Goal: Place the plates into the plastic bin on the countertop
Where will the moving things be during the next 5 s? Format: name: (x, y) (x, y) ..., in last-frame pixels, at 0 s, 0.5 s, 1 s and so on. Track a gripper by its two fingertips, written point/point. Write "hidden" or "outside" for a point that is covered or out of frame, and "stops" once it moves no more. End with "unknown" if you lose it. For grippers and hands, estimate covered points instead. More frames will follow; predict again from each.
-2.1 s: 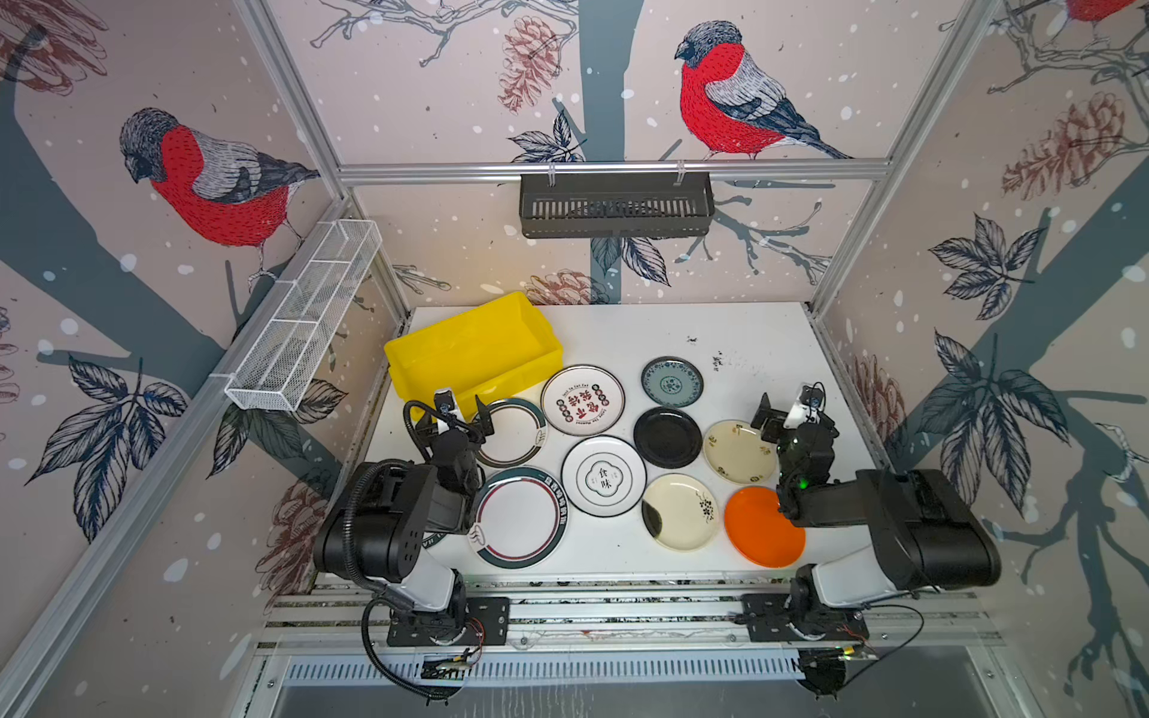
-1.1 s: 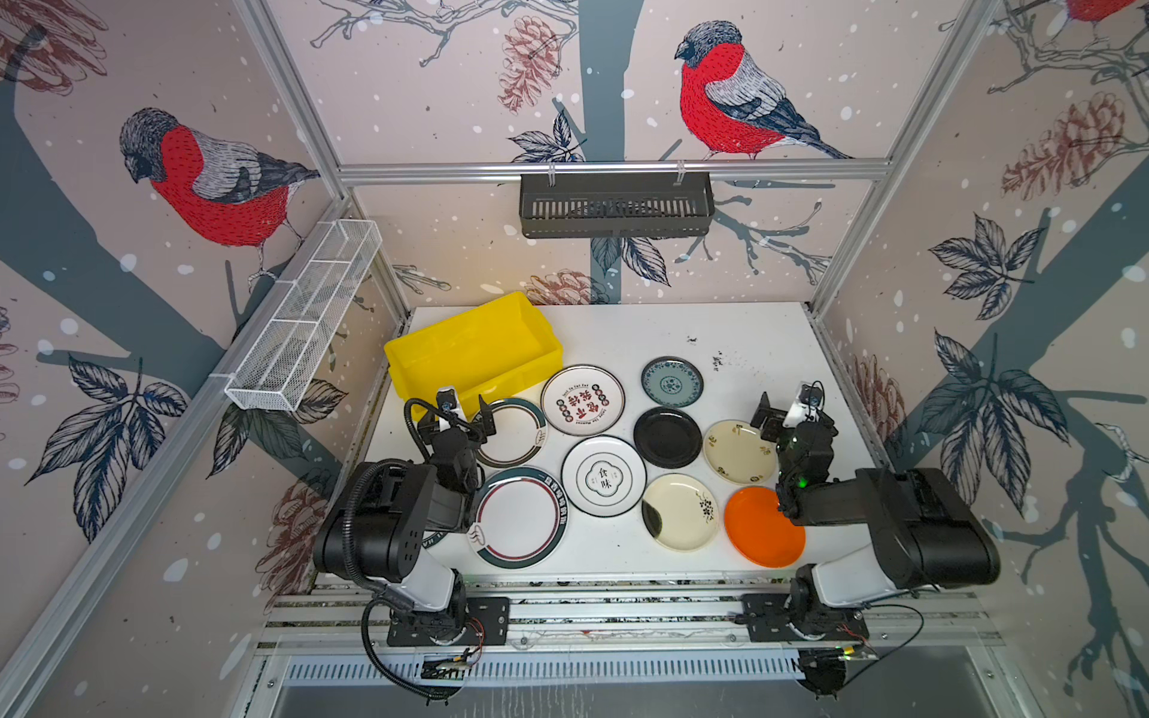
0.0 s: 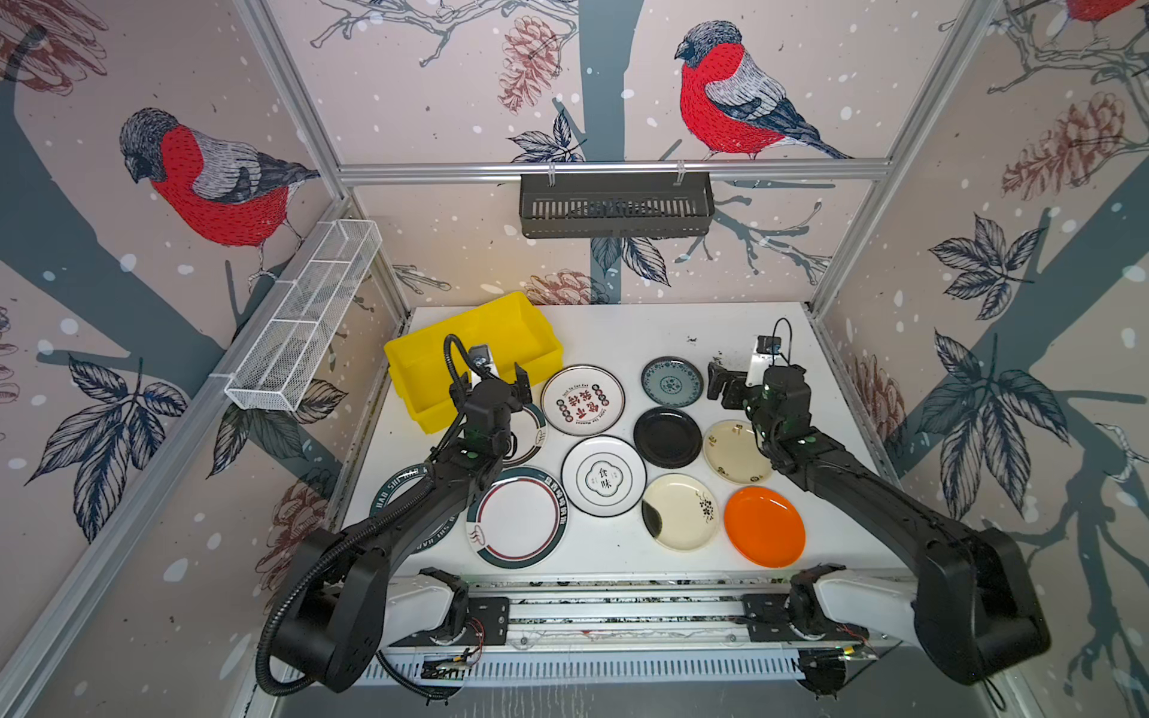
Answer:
robot's left gripper: (469, 374)/(514, 365) (532, 406)/(558, 405) (537, 448)/(557, 441) (547, 446)/(561, 438) (558, 443)/(570, 435) (560, 440)/(571, 431) (559, 437)/(570, 430) (560, 437)/(570, 429) (564, 429)/(570, 423) (565, 423)/(570, 418) (569, 413)/(570, 411)
robot's right gripper: (710, 365)/(754, 368) (677, 385)/(712, 385) (672, 395)/(706, 395) (672, 397)/(705, 396) (678, 396)/(712, 396) stops

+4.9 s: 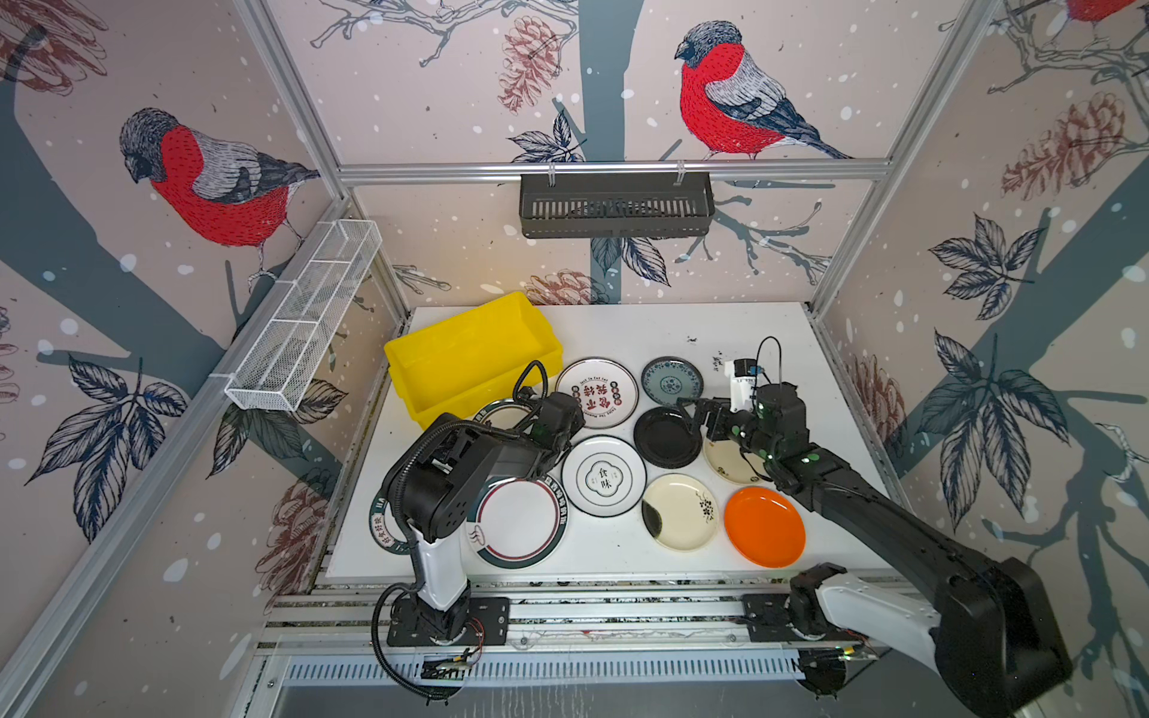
white plate with red characters: (596, 391) (599, 390) (598, 391) (593, 370) (556, 328) (507, 327) (492, 337) (502, 335) stops
robot's left gripper: (568, 416)/(570, 413) (571, 407)/(573, 406) (569, 403)/(570, 402) (560, 381)/(562, 380) (519, 340)/(521, 339) (477, 340)/(479, 339) (472, 349)/(473, 347) (480, 338)/(482, 337) (473, 352)/(495, 336) (476, 355)/(504, 337) (461, 428)/(486, 411)

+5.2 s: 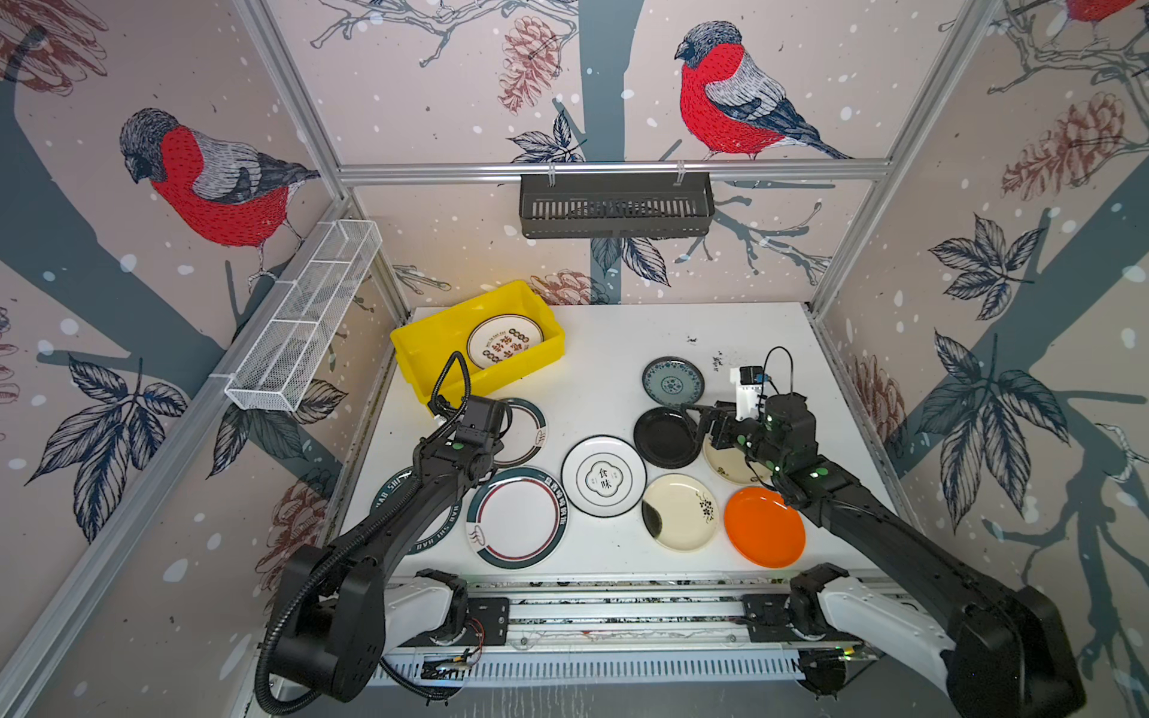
small green-rimmed white plate: (506, 431) (506, 431) (506, 431) (509, 429) (518, 425) (527, 420) (532, 416) (535, 415) (541, 402) (547, 389) (547, 370)
robot's left gripper: (458, 451)/(481, 434) (457, 461)/(475, 445) (468, 457)/(482, 445) (475, 457)/(486, 447) (485, 449)/(493, 442) (494, 441)/(497, 437) (501, 435)/(503, 433) (502, 434)/(504, 432) (507, 427)/(508, 425) (512, 417)/(513, 416) (515, 373)/(516, 373)

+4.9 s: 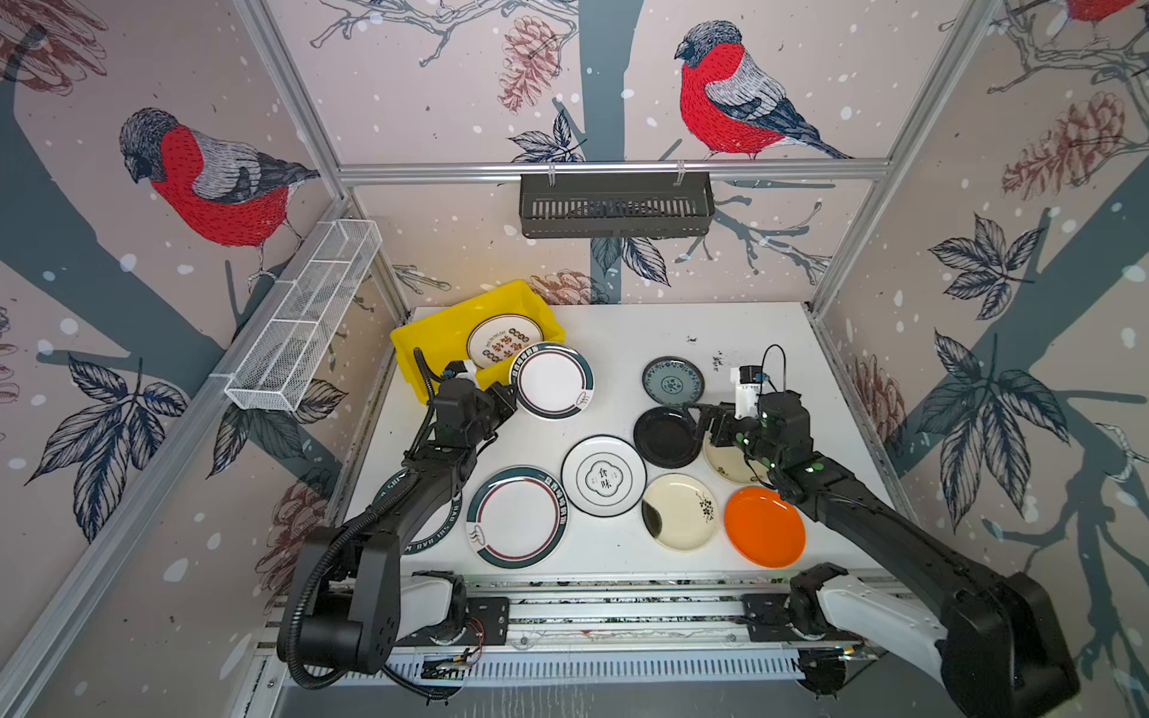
yellow plastic bin: (478, 346) (478, 346) (478, 346) (477, 345) (476, 342) (476, 341) (476, 341) (475, 343) (483, 353) (507, 371) (515, 372)
small green-rimmed white plate: (551, 379) (531, 333) (503, 321) (487, 328) (497, 332) (503, 334) (503, 334) (503, 335) (510, 343) (527, 355) (535, 355)
robot's left gripper: (515, 388)/(516, 387) (504, 332)/(505, 331) (467, 332)/(468, 331) (459, 334)/(460, 333) (465, 339)/(475, 331) (470, 336)/(491, 322) (484, 339)/(519, 335) (505, 340)/(533, 345) (526, 351)/(541, 354) (568, 365)/(577, 369) (575, 362)/(592, 369)

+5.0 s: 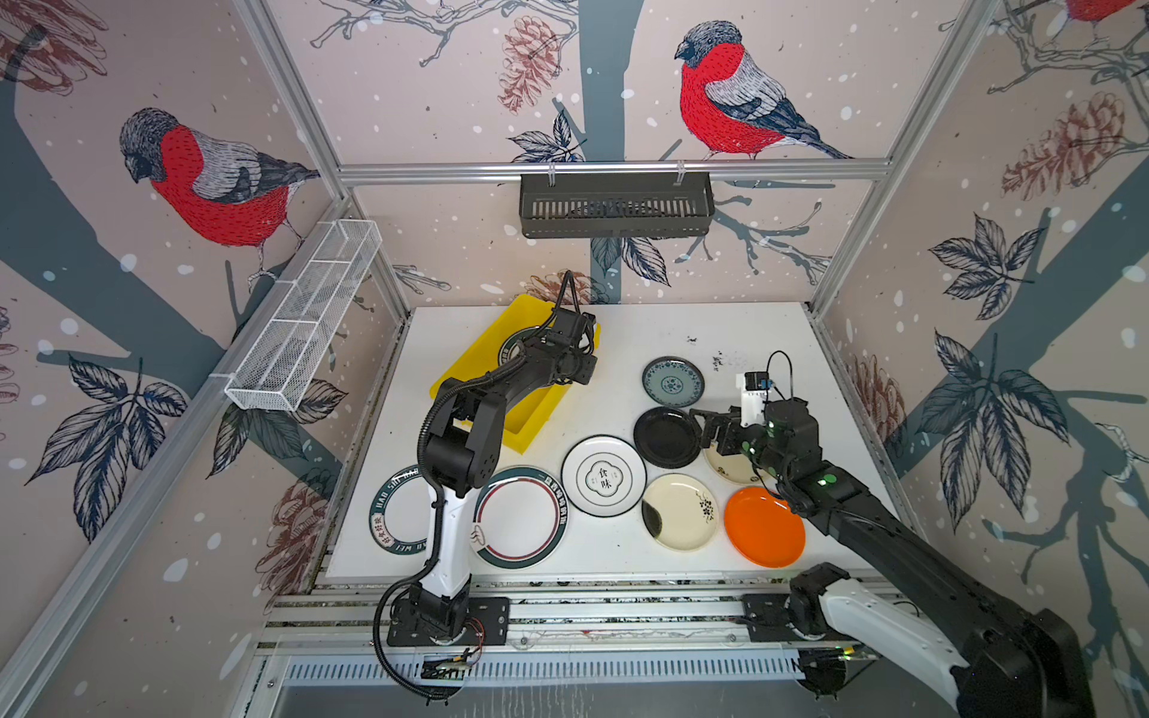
robot's left gripper: (575, 362)/(592, 369) (550, 348)/(590, 356) (502, 383)/(546, 378) (487, 409)/(531, 398) (490, 415)/(534, 404) stops
robot's right gripper: (690, 412)/(729, 410) (659, 462)/(691, 451) (620, 491)/(646, 479) (572, 507)/(592, 497) (562, 511)/(579, 504) (560, 518)/(573, 512) (559, 521)/(572, 517) (559, 516)/(570, 513) (553, 516)/(563, 513) (554, 515)/(563, 513) (550, 509)/(552, 508)

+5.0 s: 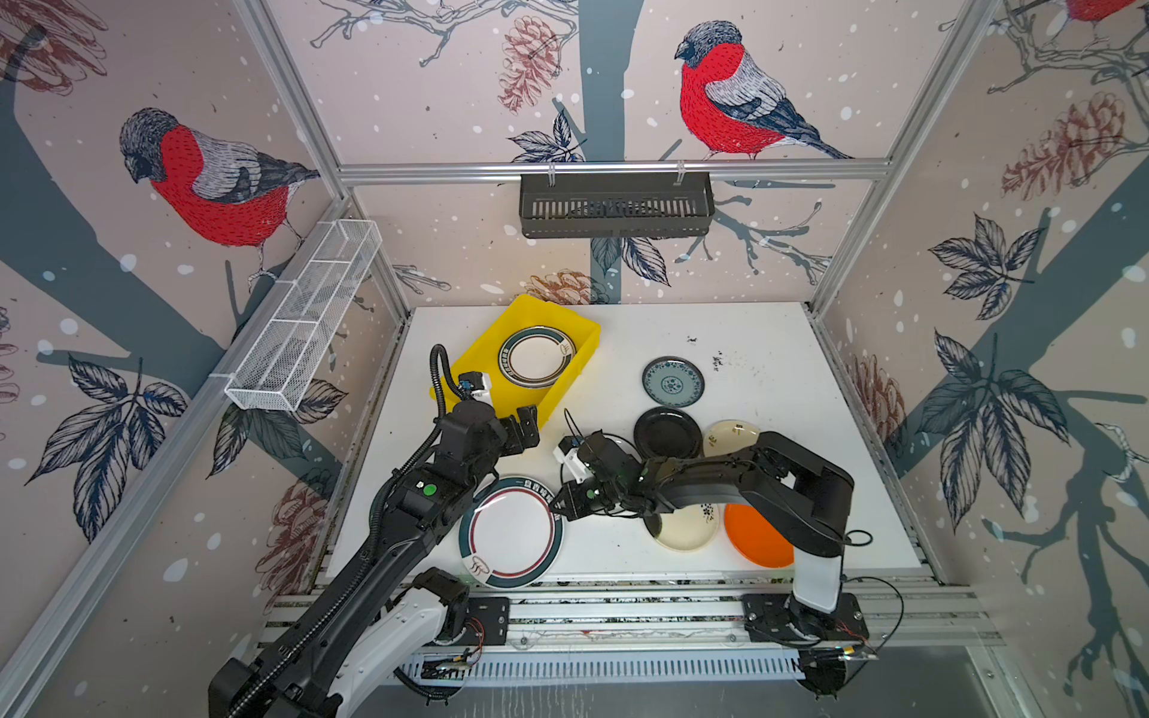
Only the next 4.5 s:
large plate with green and red rim: (510, 531) (518, 526) (538, 496) (564, 455) (582, 386) (564, 348) (544, 335) (548, 345) (546, 358) (546, 359)
robot's left gripper: (490, 416)/(534, 408) (490, 417)/(534, 409) (484, 415)/(529, 405) (463, 415)/(508, 401) (462, 411)/(507, 395) (467, 410)/(511, 394) (469, 410)/(513, 395) (468, 409)/(512, 394) (464, 409)/(508, 391) (455, 417)/(499, 397)
robot's right gripper: (550, 509)/(552, 509) (557, 505)/(559, 504) (573, 483)/(575, 482) (602, 441)/(605, 441) (625, 376)/(627, 376) (596, 335)/(599, 335) (577, 326)/(580, 326) (574, 333)/(577, 332) (568, 329)/(590, 327) (609, 344)/(633, 340)

